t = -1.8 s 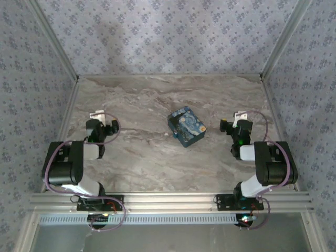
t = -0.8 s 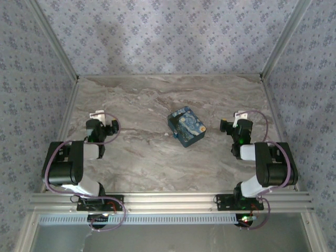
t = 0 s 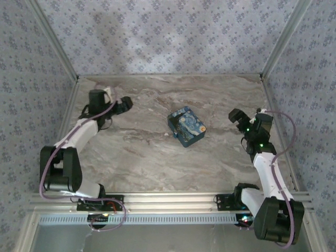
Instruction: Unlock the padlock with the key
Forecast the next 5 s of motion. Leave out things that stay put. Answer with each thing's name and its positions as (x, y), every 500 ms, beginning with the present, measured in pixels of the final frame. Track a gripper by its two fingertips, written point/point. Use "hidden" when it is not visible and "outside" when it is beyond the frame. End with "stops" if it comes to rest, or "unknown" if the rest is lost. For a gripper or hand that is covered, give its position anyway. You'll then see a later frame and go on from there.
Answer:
blue Starry Night tin box: (186, 127) (187, 127) (188, 127) (184, 127) (179, 127) stops
robot's left gripper: (116, 107)/(130, 101) (164, 109)/(177, 107) (174, 116)/(185, 115) (172, 127)/(183, 126) (163, 131)/(174, 130) (154, 131)/(166, 129) (138, 139)/(149, 136) (142, 138)/(150, 136) (144, 139)/(149, 137) (147, 138)/(147, 138) (145, 133)/(145, 133)
robot's right gripper: (233, 112)/(245, 123) (210, 135)/(221, 144) (206, 140)/(216, 149) (201, 133)/(207, 139) (191, 123)/(197, 127) (188, 122)/(196, 127) (196, 121)/(205, 124) (200, 130)/(211, 132) (202, 132)/(212, 135) stops

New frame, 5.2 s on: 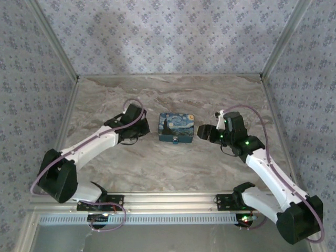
small metal key: hidden (164, 131) (177, 128) (180, 128) (180, 128) (181, 128) (182, 127) (185, 127) stops
robot's left gripper: (145, 129)/(145, 129) (163, 125)/(163, 125) (177, 125)/(177, 125) (179, 126)/(179, 126) (178, 126)/(182, 124) (170, 123)/(176, 123) (178, 124)/(180, 125) (182, 126)/(184, 127) (184, 126)/(185, 128) (184, 126)/(184, 126) (181, 125)/(181, 125)
robot's right gripper: (198, 131)/(207, 133) (181, 132)/(185, 132) (180, 133)/(183, 132) (177, 132)/(179, 131) (178, 132)/(179, 132) (184, 129)/(184, 129) (185, 126)/(185, 126) (186, 126)/(186, 126) (186, 127)/(186, 127) (186, 129)/(186, 128) (196, 129)/(199, 128)

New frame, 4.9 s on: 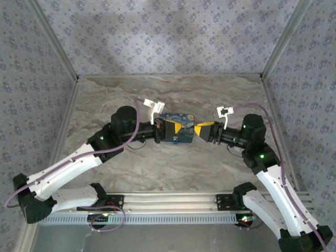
small metal key: (184, 127) (185, 138) (186, 141) (187, 141) (188, 141) (190, 141) (189, 138) (188, 131) (186, 124) stops
robot's left gripper: (180, 126)/(180, 126) (181, 137)/(181, 137) (185, 139)/(185, 139) (185, 140)/(185, 140) (185, 140)/(185, 140) (187, 140)/(187, 140) (182, 135)/(187, 137) (173, 129)/(181, 129) (172, 125)/(180, 121) (179, 124)/(185, 120) (182, 122)/(184, 120)
robot's right gripper: (195, 128)/(198, 126) (193, 134)/(196, 132) (185, 142)/(190, 138) (192, 136)/(195, 135) (191, 139)/(194, 136) (189, 140)/(190, 140) (192, 141)/(192, 141) (196, 133)/(196, 133) (190, 126)/(190, 125) (186, 124)/(186, 124) (182, 126)/(183, 126)

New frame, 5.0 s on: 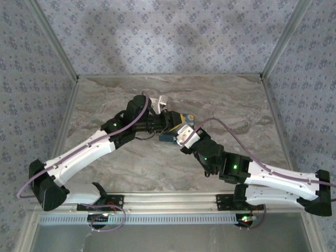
small metal key: (186, 121) (185, 122) (179, 122) (181, 119) (182, 117) (183, 115) (182, 114) (183, 114) (187, 117) (180, 128) (171, 145)
robot's left gripper: (182, 122)/(184, 120) (183, 122)/(183, 122) (176, 122)/(176, 122) (177, 118)/(177, 118) (181, 113)/(181, 113) (182, 113)/(182, 113) (174, 112)/(178, 112) (177, 114)/(181, 114) (185, 118)/(185, 118) (164, 123)/(174, 123) (152, 149)/(167, 147)
robot's right gripper: (182, 126)/(183, 126) (182, 127)/(184, 126) (194, 126)/(203, 121) (183, 120)/(187, 120) (182, 118)/(183, 117) (182, 118)/(182, 118) (185, 121)/(185, 120) (185, 122)/(185, 122) (186, 123)/(186, 123) (191, 120)/(192, 120) (201, 114)/(201, 115)

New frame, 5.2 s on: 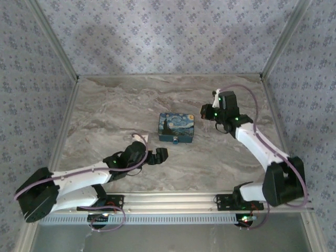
blue Starry Night tin box: (176, 128) (178, 126) (180, 124) (181, 124) (181, 124) (182, 125) stops
small blue padlock: (175, 141) (177, 139) (179, 137) (179, 136) (179, 136) (181, 137) (182, 138) (179, 138) (180, 137) stops
small metal key: (170, 152) (178, 147) (187, 143) (188, 141) (188, 141) (190, 143) (194, 144) (187, 142) (189, 141) stops
robot's left gripper: (151, 151)/(166, 150) (164, 145)/(179, 148) (173, 138)/(187, 143) (180, 138)/(191, 143) (181, 139)/(187, 141) (182, 141)/(189, 143) (186, 141)/(193, 143) (180, 140)/(185, 141) (182, 139)/(188, 140) (185, 141)/(190, 141) (185, 141)/(189, 142)
robot's right gripper: (202, 109)/(202, 109) (202, 102)/(203, 102) (197, 106)/(197, 106) (192, 106)/(193, 106) (192, 106)/(192, 106) (191, 107)/(191, 107) (191, 107)/(191, 107) (191, 108)/(191, 108) (191, 107)/(191, 107) (190, 107)/(190, 107) (196, 105)/(196, 105)

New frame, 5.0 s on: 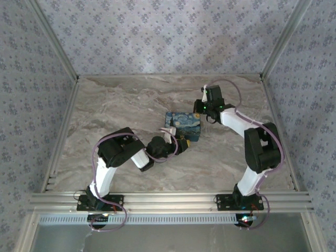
blue Starry Night tin box: (183, 126) (183, 126) (182, 126) (180, 126) (179, 126) (179, 126) (178, 126) (178, 125) (177, 125) (175, 124) (174, 123)
small metal key: (191, 141) (191, 141) (190, 141) (189, 141) (188, 141) (186, 140) (184, 139) (182, 139) (181, 138) (177, 138) (175, 138)
robot's left gripper: (185, 141)/(189, 142) (185, 142)/(190, 142) (187, 141)/(192, 141) (185, 141)/(189, 141) (182, 141)/(185, 142) (181, 141)/(185, 141) (181, 140)/(182, 140) (180, 140)/(181, 140) (181, 139)/(182, 138) (176, 138)/(177, 137) (175, 136)/(175, 135)
robot's right gripper: (196, 105)/(196, 105) (203, 119)/(203, 120) (200, 118)/(201, 118) (199, 119)/(199, 119) (198, 119)/(199, 119) (198, 120)/(198, 120) (198, 120)/(198, 120) (203, 119)/(203, 119) (210, 117)/(211, 117) (209, 114)/(210, 114) (201, 125)/(201, 125)

